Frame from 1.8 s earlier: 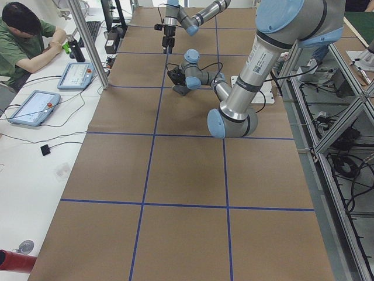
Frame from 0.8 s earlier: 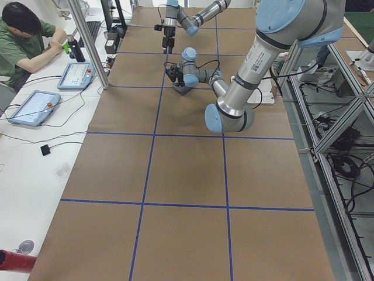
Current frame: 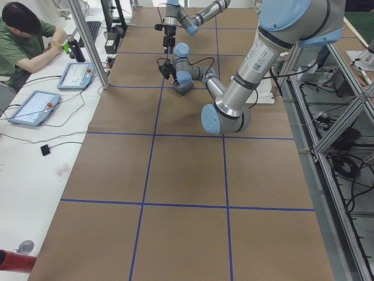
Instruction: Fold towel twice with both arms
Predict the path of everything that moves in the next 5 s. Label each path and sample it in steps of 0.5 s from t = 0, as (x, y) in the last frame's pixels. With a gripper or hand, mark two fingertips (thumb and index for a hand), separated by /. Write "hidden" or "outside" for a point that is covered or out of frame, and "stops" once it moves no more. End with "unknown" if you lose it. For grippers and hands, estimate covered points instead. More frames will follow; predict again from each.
robot's left gripper: (173, 82)/(165, 72) (170, 89)/(162, 78) (171, 96)/(163, 84) (170, 97)/(163, 85) stops
robot's right gripper: (168, 52)/(173, 53) (175, 61)/(180, 61) (183, 74)/(187, 73) (186, 80)/(186, 80) (185, 84)/(185, 84) (187, 87)/(187, 87) (189, 88)/(189, 88) (185, 86)/(185, 86) (181, 89)/(181, 89) (178, 92)/(178, 92) (177, 92)/(177, 92)

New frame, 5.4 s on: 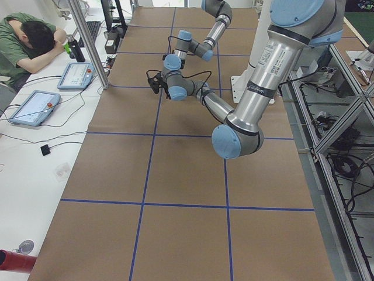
hand on the right: (57, 40)/(61, 43) (57, 40)/(61, 43) (57, 40)/(61, 43) (57, 40)/(61, 43) (57, 40)/(61, 43) (57, 40)/(61, 43) (57, 40)/(61, 43) (56, 40)/(60, 43) (56, 40)/(60, 43) (56, 40)/(60, 44) (52, 43)/(52, 47)
robot's left gripper: (167, 97)/(160, 85) (167, 97)/(159, 85) (167, 97)/(159, 84) (167, 96)/(159, 84) (166, 96)/(158, 84) (167, 98)/(159, 85) (167, 99)/(159, 87) (167, 105)/(161, 92) (161, 124)/(157, 109) (148, 154)/(150, 137) (140, 181)/(148, 163)
robot's right gripper: (172, 87)/(174, 87) (171, 84)/(175, 82) (175, 85)/(180, 82) (175, 88)/(180, 85) (170, 89)/(175, 85) (167, 89)/(172, 85) (166, 90)/(171, 86) (157, 82)/(162, 79) (151, 59)/(155, 55) (156, 34)/(157, 28) (163, 19)/(164, 14)

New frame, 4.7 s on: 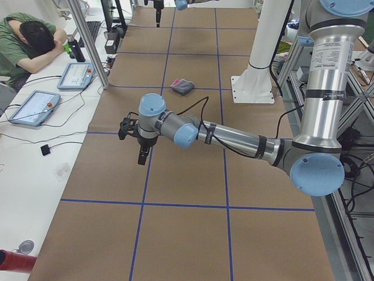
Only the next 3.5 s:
hand on the left: (58, 42)/(63, 44) (59, 43)/(64, 45) (61, 43)/(66, 46) (64, 43)/(69, 47) (62, 40)/(67, 41) (60, 37)/(64, 36) (54, 33)/(58, 33) (48, 31)/(51, 32)
hand on the right: (56, 40)/(60, 44) (49, 45)/(49, 48) (45, 48)/(41, 52) (43, 50)/(40, 55) (46, 51)/(43, 55) (49, 51)/(46, 56) (48, 51)/(46, 56) (45, 52)/(43, 57)
robot's left gripper: (142, 163)/(147, 146) (144, 192)/(153, 174) (155, 217)/(161, 197) (160, 209)/(166, 188) (165, 207)/(170, 185) stops
robot's right gripper: (159, 27)/(159, 22) (165, 15)/(167, 10) (173, 5)/outside (179, 2)/outside (184, 3)/outside (188, 1)/outside stops

